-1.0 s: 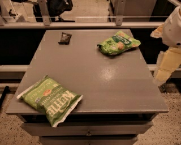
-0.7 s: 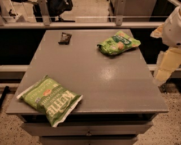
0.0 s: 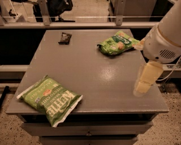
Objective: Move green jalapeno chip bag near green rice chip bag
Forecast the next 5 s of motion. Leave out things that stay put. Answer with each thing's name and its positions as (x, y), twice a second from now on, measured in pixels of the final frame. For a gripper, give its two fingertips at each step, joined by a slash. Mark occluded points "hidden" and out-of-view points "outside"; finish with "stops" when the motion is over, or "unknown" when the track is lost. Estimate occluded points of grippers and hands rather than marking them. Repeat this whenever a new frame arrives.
green jalapeno chip bag: (50, 100) (50, 100) (50, 100) (50, 100) (50, 100) (49, 100) (45, 100) (58, 88) (83, 71) (89, 68) (102, 62)
robot gripper with yellow fingers: (138, 94)/(135, 48) (112, 107)/(114, 61) (86, 117)/(94, 71) (65, 121)/(78, 75) (53, 122)/(67, 81) (46, 119)/(59, 86) (48, 109)/(55, 93) (65, 94)/(68, 85) (90, 75)/(93, 67) (96, 72)/(99, 64) (110, 66)/(113, 59)

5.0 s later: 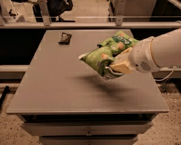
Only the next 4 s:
green jalapeno chip bag: (102, 62) (123, 51) (135, 44) (140, 47) (136, 49) (129, 50) (125, 53) (121, 55) (121, 57)
green rice chip bag: (118, 44) (118, 44) (118, 44) (118, 44) (116, 42) (113, 41) (112, 40) stops
robot gripper with yellow fingers: (110, 66)/(113, 59) (129, 54)/(131, 49) (141, 48)/(143, 43) (146, 50)/(148, 45) (141, 51)/(143, 46) (135, 53)/(138, 45) (133, 56)/(139, 41) (130, 59)/(141, 37) (137, 58)/(151, 27)

